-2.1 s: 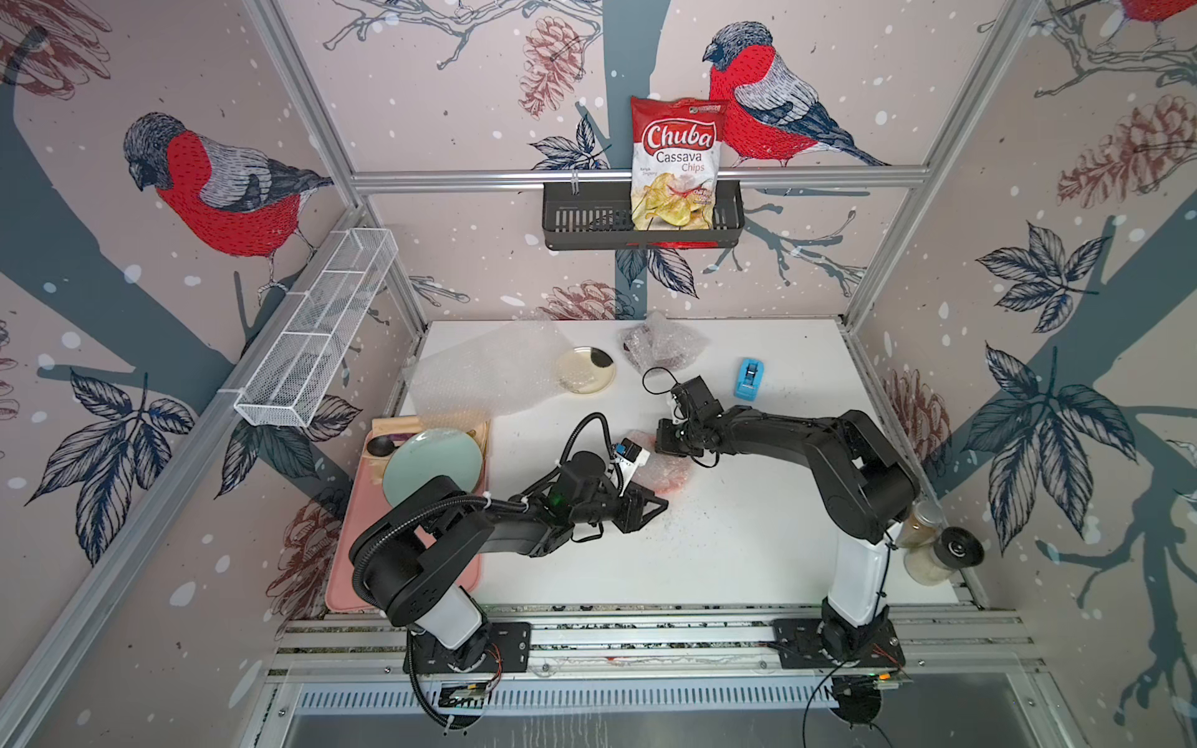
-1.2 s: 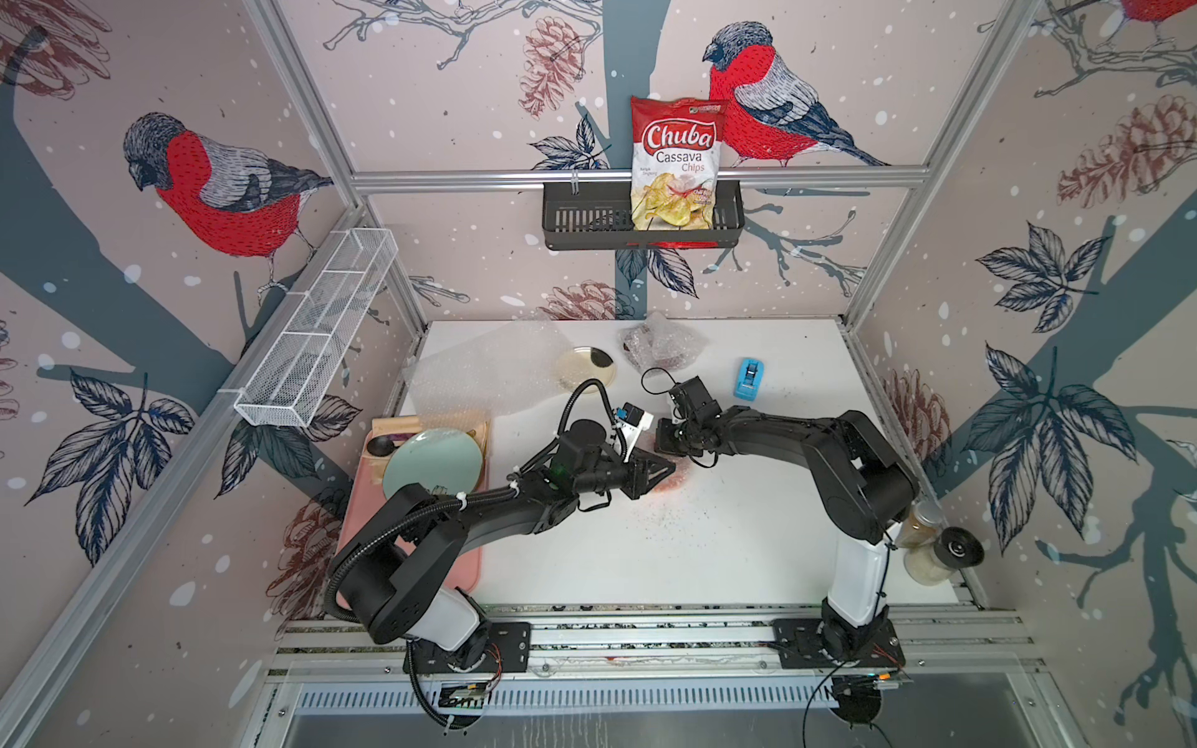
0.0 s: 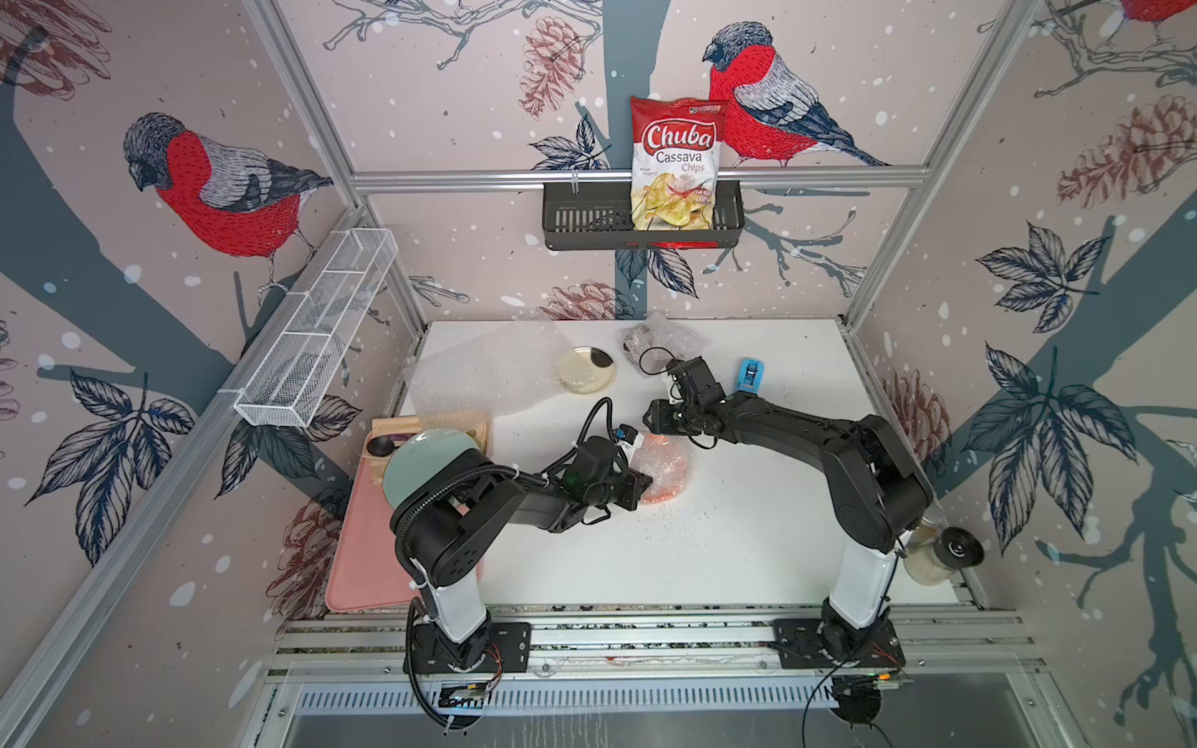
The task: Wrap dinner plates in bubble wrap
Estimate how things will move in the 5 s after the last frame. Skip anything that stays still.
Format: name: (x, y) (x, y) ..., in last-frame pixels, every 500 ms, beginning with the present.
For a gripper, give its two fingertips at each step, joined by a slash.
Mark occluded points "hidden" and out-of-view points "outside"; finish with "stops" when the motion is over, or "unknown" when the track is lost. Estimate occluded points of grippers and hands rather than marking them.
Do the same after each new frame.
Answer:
robot's right gripper: (644, 419)/(661, 420) (674, 441)/(674, 441) (676, 477)/(677, 477) (648, 459)/(649, 459) (649, 455)/(649, 455) (652, 444)/(653, 444) (662, 449)/(662, 448) (667, 463)/(667, 463) (647, 447)/(648, 447) stops

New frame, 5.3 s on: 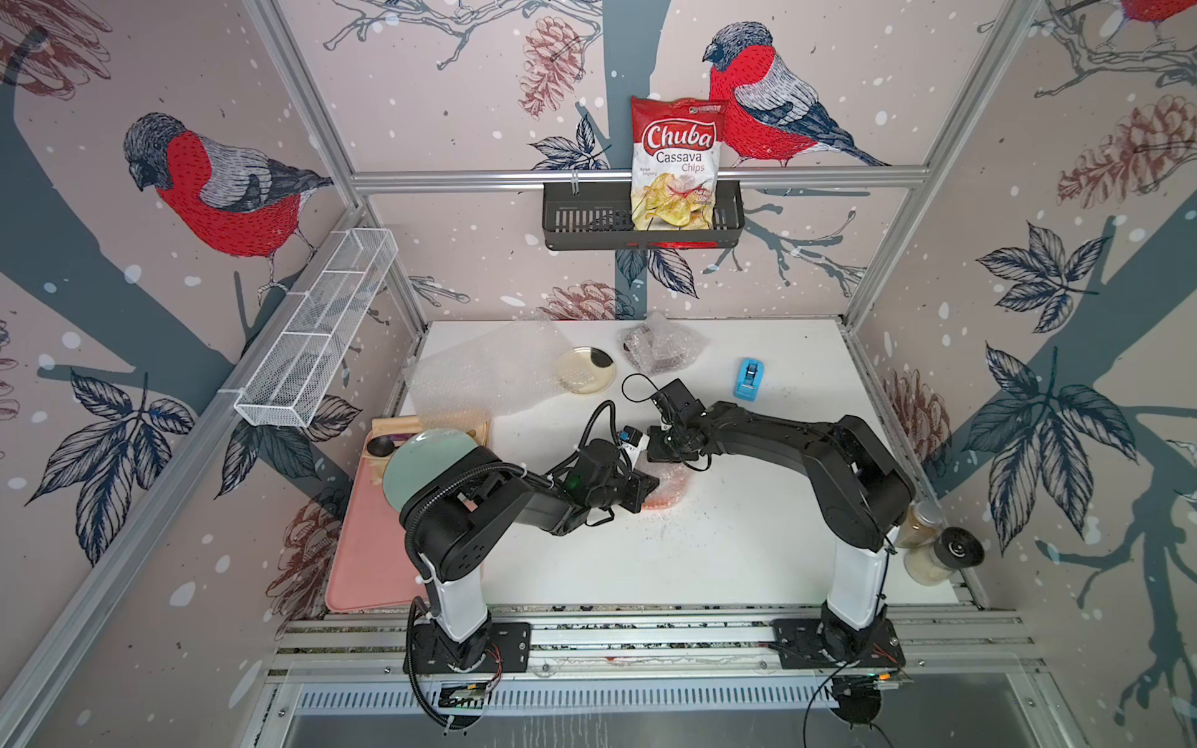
robot's right gripper: (651, 452)/(652, 452) (643, 415)/(658, 417) (660, 446)/(669, 446) (658, 474)/(658, 474) (661, 474)/(662, 474) (654, 478)/(654, 478) (646, 515)/(646, 515) (648, 519)/(648, 518) (664, 500)/(665, 500) (657, 488)/(658, 488) (650, 493)/(650, 493)

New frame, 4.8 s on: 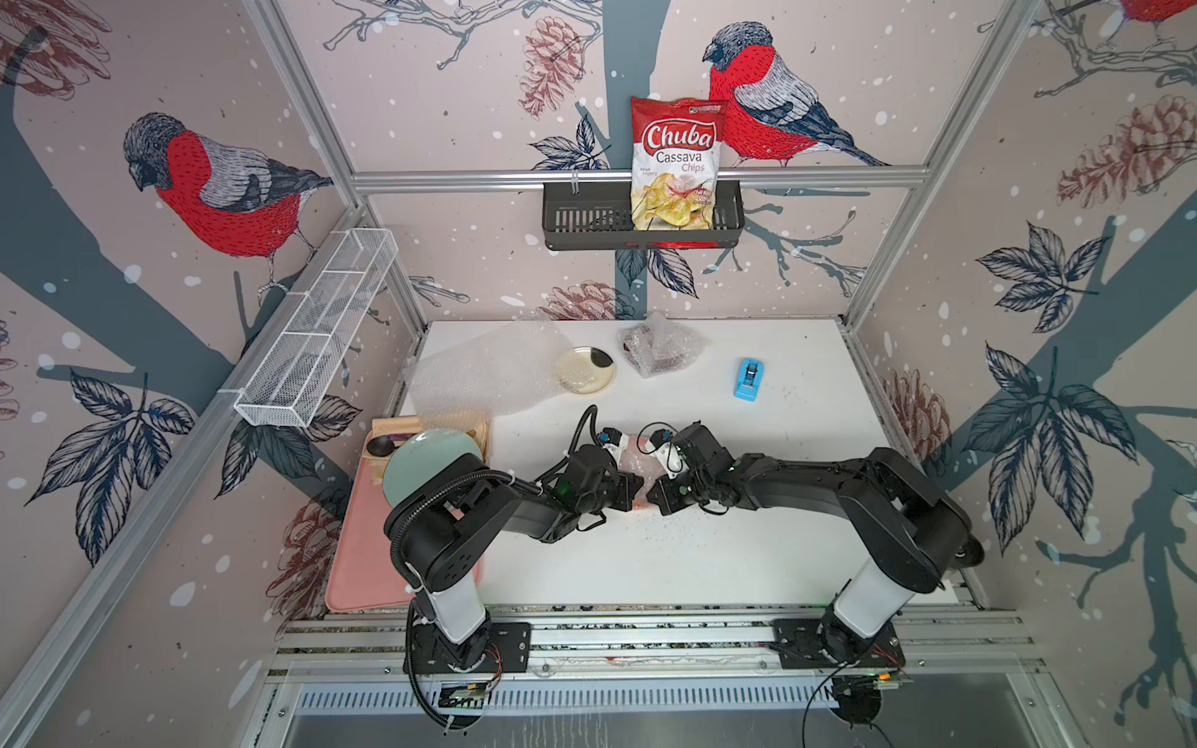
pink plate in bubble wrap: (645, 471) (645, 471) (645, 471) (645, 471) (645, 471) (645, 471) (646, 470) (650, 462) (654, 453) (645, 443) (633, 435)
robot's left gripper: (641, 482)/(641, 482) (640, 482)/(641, 482) (641, 482)/(641, 482) (642, 481)/(642, 482) (642, 481)/(643, 481) (643, 482)/(643, 482) (645, 482)/(645, 482) (653, 463)/(654, 463) (654, 459)/(655, 459) (642, 456)/(642, 456) (631, 443)/(631, 443)
robot's right gripper: (649, 498)/(649, 498) (647, 479)/(647, 479) (643, 447)/(643, 447) (641, 434)/(641, 434) (631, 455)/(631, 455) (646, 470)/(646, 470) (654, 488)/(655, 488) (719, 427)/(757, 440) (693, 446)/(715, 457) (707, 440)/(711, 441) (669, 434)/(684, 439)

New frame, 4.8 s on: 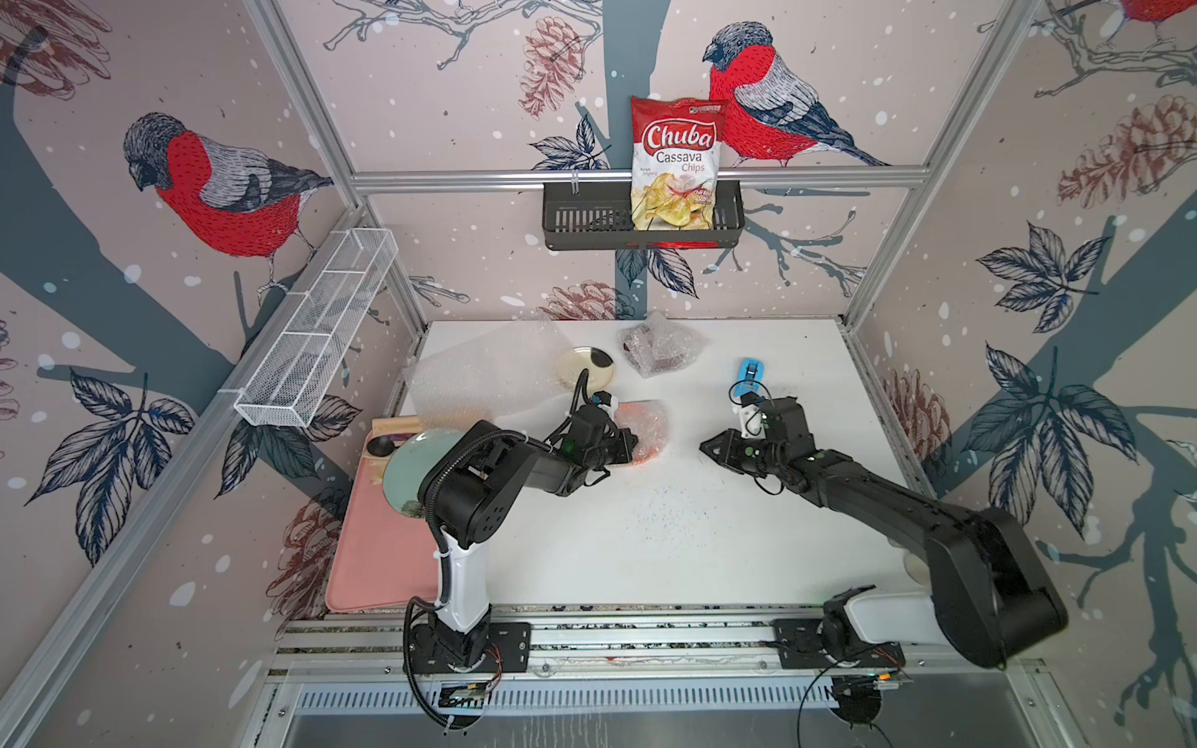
pink plate in bubble wrap: (636, 432) (630, 438) (629, 440) (628, 441) (629, 442) (630, 439) (625, 407) (620, 389) (616, 382) stops
cream plate with black patch: (585, 368) (585, 368) (585, 368) (585, 368) (585, 368) (585, 367) (579, 360) (574, 354) (570, 348) stops
robot's left gripper: (634, 440)/(634, 440) (628, 447)/(628, 447) (627, 450)/(628, 450) (627, 454)/(627, 454) (627, 454)/(628, 454) (628, 455)/(628, 455) (629, 432)/(629, 432) (620, 377)/(626, 376) (586, 364)/(622, 357) (531, 387)/(564, 381) (541, 380)/(542, 380)
robot's right gripper: (700, 446)/(706, 448) (651, 442)/(665, 444) (625, 432)/(631, 432) (632, 405)/(645, 409) (629, 445)/(630, 445) (632, 441)/(632, 441) (664, 389)/(689, 398) (757, 389)/(796, 405) (752, 388)/(791, 403) (744, 389)/(783, 404) (753, 396)/(793, 412)

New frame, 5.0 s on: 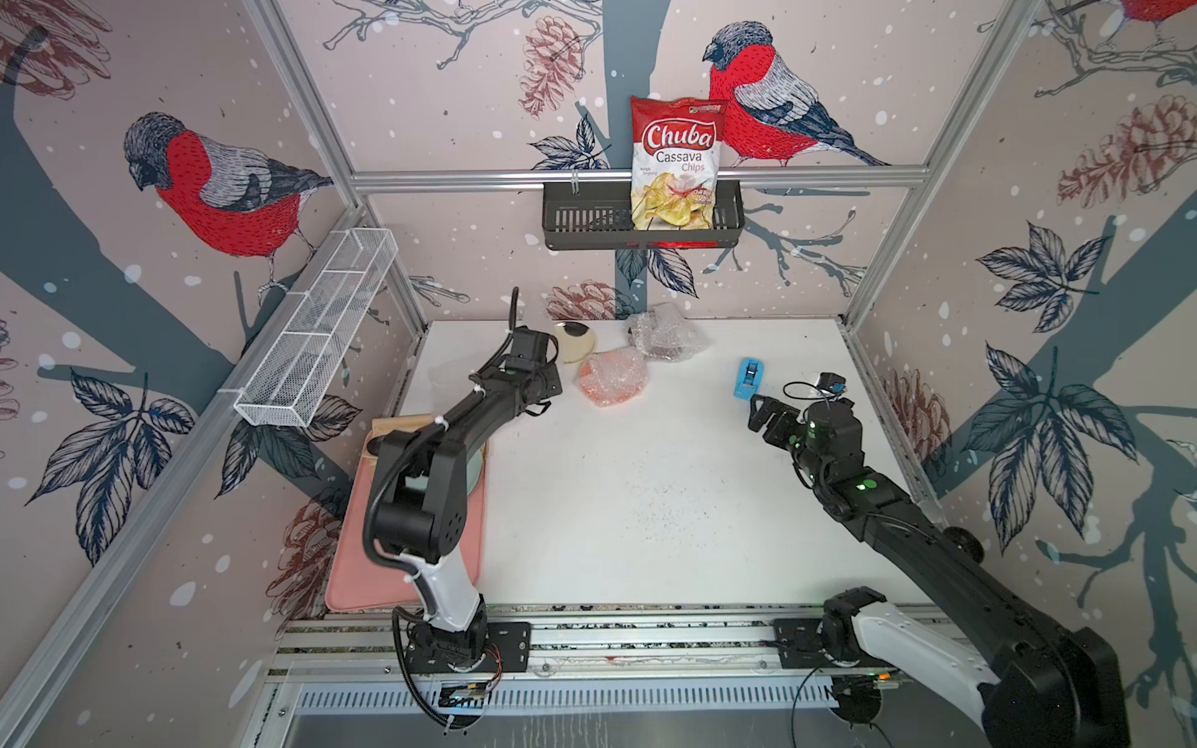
cream plate with black patch: (567, 342) (567, 342) (567, 342) (567, 342) (567, 342) (574, 340) (591, 384) (609, 428) (638, 453) (663, 464) (664, 470)
clear bubble wrap sheet: (486, 368) (591, 482) (614, 501) (615, 505) (647, 488) (666, 484) stops
robot's left gripper: (544, 382)/(545, 382) (646, 498)/(647, 498) (650, 450)/(695, 456) (524, 379)/(558, 364) (529, 369)/(553, 355) (548, 348)/(555, 343) (533, 358)/(534, 356) (528, 390)/(530, 389) (620, 465)/(621, 464) (630, 458)/(632, 458) (617, 468)/(642, 460)
robot's right gripper: (755, 397)/(795, 414) (768, 399)/(803, 420) (732, 406)/(765, 416) (622, 447)/(648, 437) (670, 432)/(700, 448) (690, 429)/(721, 449) (739, 411)/(769, 435) (736, 413)/(764, 433) (726, 412)/(754, 427) (727, 410)/(755, 421) (704, 438)/(732, 441)

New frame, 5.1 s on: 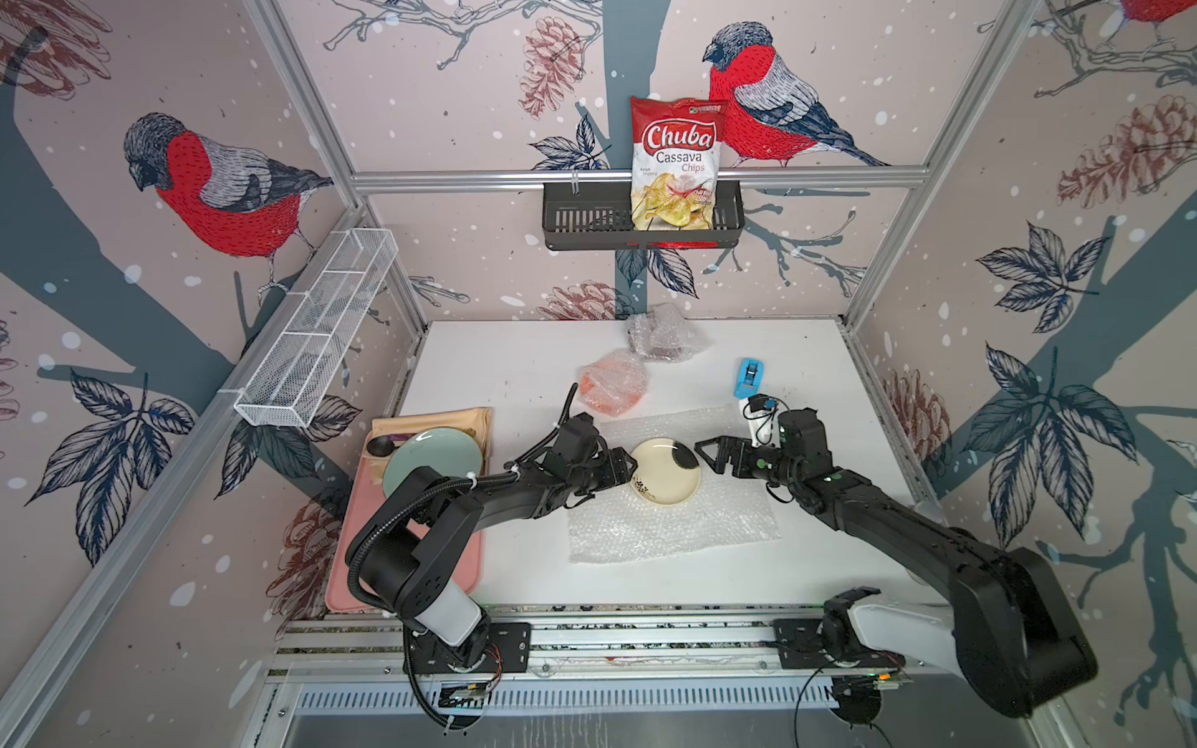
robot's left gripper: (608, 472)/(635, 463) (586, 464)/(615, 455) (483, 466)/(517, 440) (475, 491)/(509, 461) (501, 491)/(536, 466) (611, 454)/(635, 451) (648, 452)/(663, 451) (649, 454)/(663, 452) (651, 456)/(662, 455) stops
robot's right gripper: (698, 446)/(727, 449) (654, 491)/(684, 475) (566, 575)/(574, 527) (552, 541)/(553, 536) (604, 464)/(605, 463) (648, 419)/(648, 419) (654, 410)/(667, 406) (696, 484)/(718, 454) (702, 545)/(707, 519) (681, 486)/(681, 486) (668, 469)/(668, 469)

